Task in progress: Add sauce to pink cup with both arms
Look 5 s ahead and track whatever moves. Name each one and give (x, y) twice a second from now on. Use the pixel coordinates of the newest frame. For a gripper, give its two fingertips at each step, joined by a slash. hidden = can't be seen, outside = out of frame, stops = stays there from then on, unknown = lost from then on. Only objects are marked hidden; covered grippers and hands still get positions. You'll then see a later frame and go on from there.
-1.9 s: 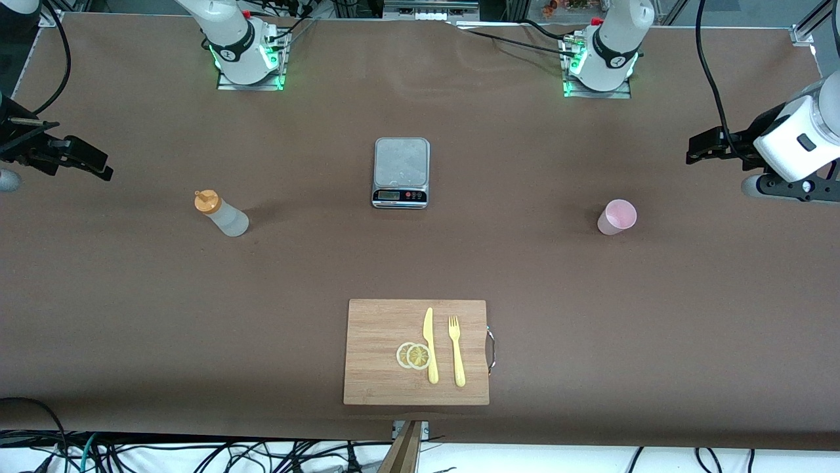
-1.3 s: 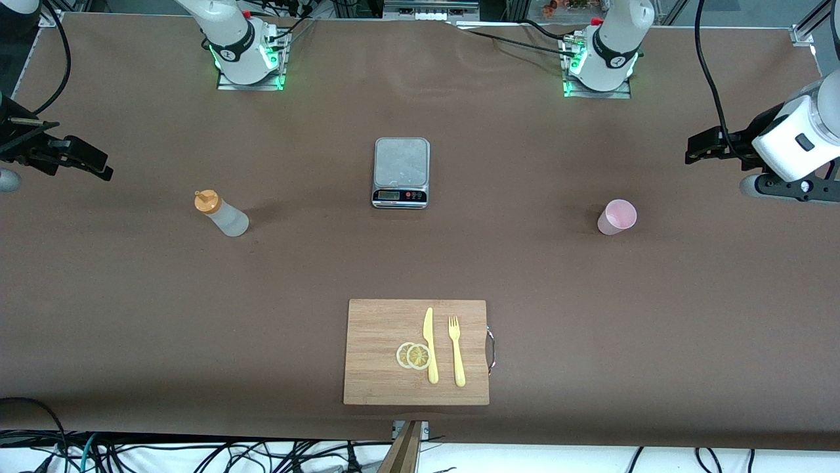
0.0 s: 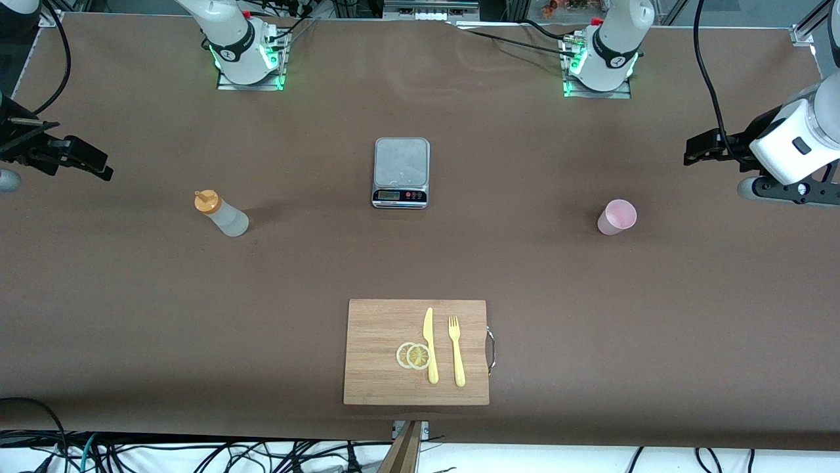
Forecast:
robot's left gripper: (687, 159)/(739, 165) (687, 159)/(739, 165) (687, 160)/(739, 165) (688, 160)/(739, 165) (688, 160)/(740, 165) (691, 161)/(742, 166) (692, 162)/(742, 167) (690, 164)/(741, 169) (682, 170)/(731, 175) (663, 200)/(707, 203) (649, 225)/(688, 226)

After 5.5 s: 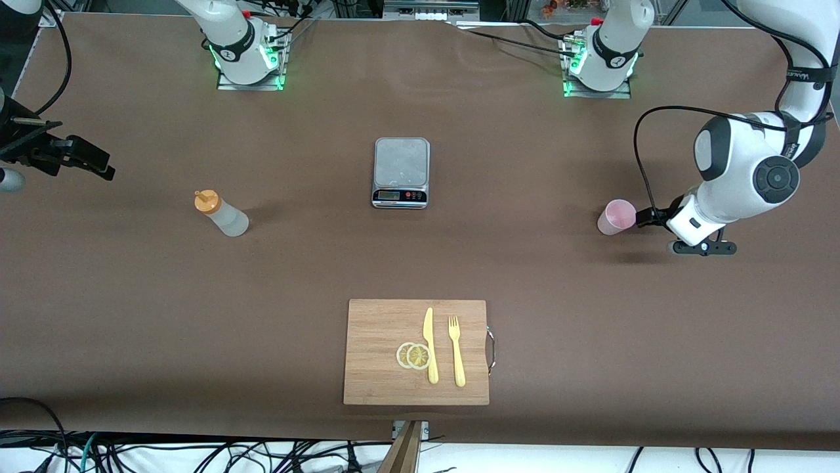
pink cup: (617, 217) (617, 217) (617, 217) (615, 217) (609, 219) (587, 221) (518, 211) (449, 184) (414, 162) (408, 152) hidden
robot's left gripper: (639, 224)/(675, 224) (630, 219)/(664, 220) (619, 215)/(652, 216) (622, 215)/(642, 215) (627, 215)/(629, 215) (601, 223)/(602, 224) (531, 211)/(532, 211) (459, 181)/(461, 181) (425, 161)/(426, 161) (417, 149)/(418, 149) (414, 148)/(418, 148)

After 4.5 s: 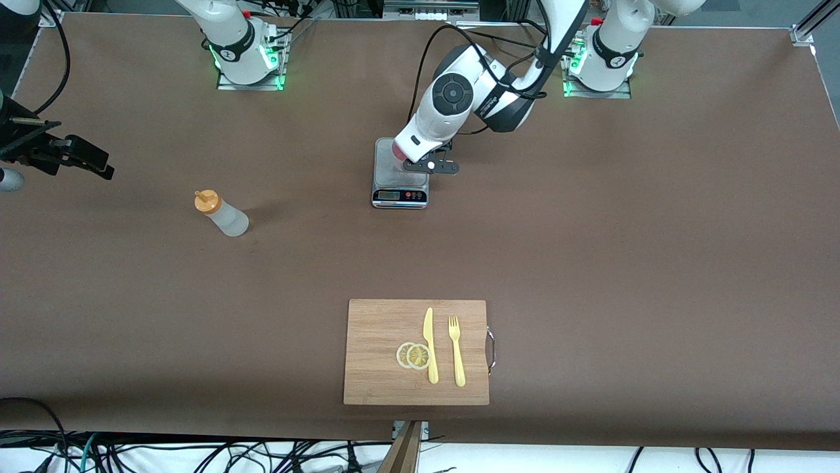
robot's left gripper: (417, 149)/(419, 149) (415, 148)/(417, 148) (404, 153)/(429, 154) (399, 149)/(432, 152) (419, 152)/(458, 153) (483, 164)/(527, 165) (625, 169)/(673, 170) (696, 150)/(748, 155) (698, 144)/(749, 150) (693, 138)/(744, 145) (689, 138)/(739, 145)
robot's right gripper: (58, 171)/(109, 175) (58, 171)/(109, 175) (58, 171)/(109, 175) (58, 171)/(109, 175) (69, 179)/(119, 181) (109, 208)/(150, 188) (132, 228)/(149, 192) (155, 232)/(159, 193) (183, 231)/(182, 194) (204, 226)/(201, 191) (225, 224)/(220, 190)

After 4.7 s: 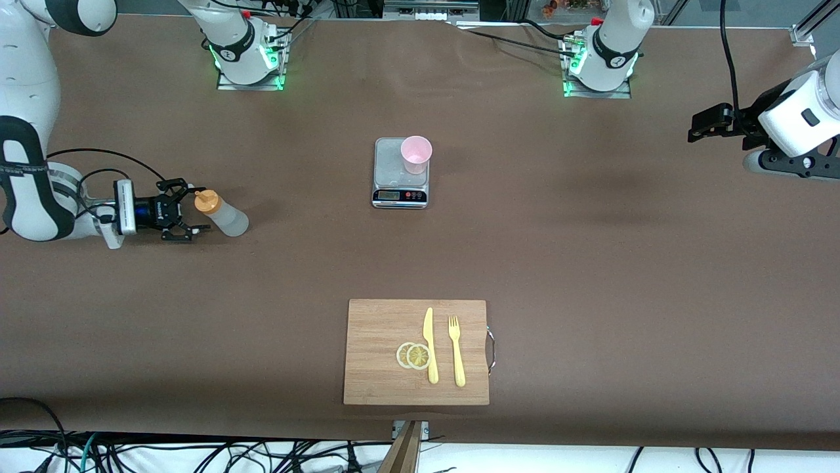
sauce bottle with orange cap: (223, 214) (226, 213) (228, 212) (230, 216) (234, 224) (256, 227) (301, 214) (332, 197) (344, 176) (354, 158) (359, 147)
robot's right gripper: (210, 224)/(207, 190) (234, 224)/(227, 191) (243, 229)/(235, 196) (249, 221)/(244, 203) (253, 227)/(249, 214) (270, 229)/(266, 218) (298, 216)/(296, 205) (324, 201)/(324, 190) (344, 187)/(344, 176) (348, 164)/(349, 152) (349, 155)/(351, 143)

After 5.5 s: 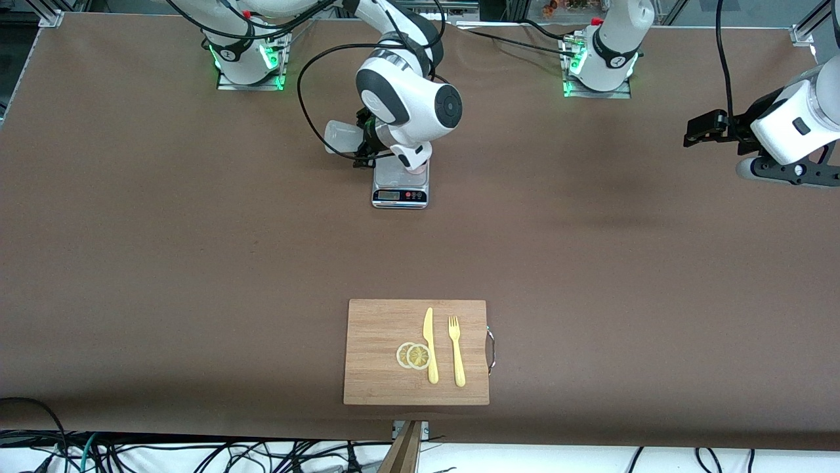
sauce bottle with orange cap: (362, 141) (362, 141) (351, 154) (326, 180) (278, 215) (246, 226) (233, 222) (231, 218) stops
robot's right gripper: (351, 150)/(351, 139) (351, 150)/(352, 139) (347, 162)/(348, 150) (330, 192)/(330, 179) (289, 216)/(288, 204) (260, 225)/(258, 213) (249, 225)/(246, 213) (252, 219)/(249, 209) (257, 217)/(254, 207) (246, 227)/(236, 196) (219, 230)/(212, 197)

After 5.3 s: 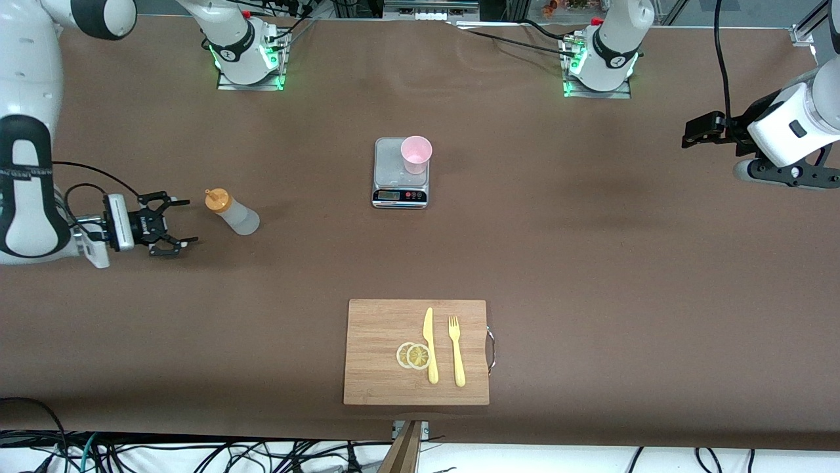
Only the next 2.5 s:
robot's right gripper: (196, 237)/(189, 203) (160, 240)/(162, 201) (132, 217)/(154, 180) (116, 194)/(159, 174) (91, 164)/(141, 160) (42, 150)/(95, 153)

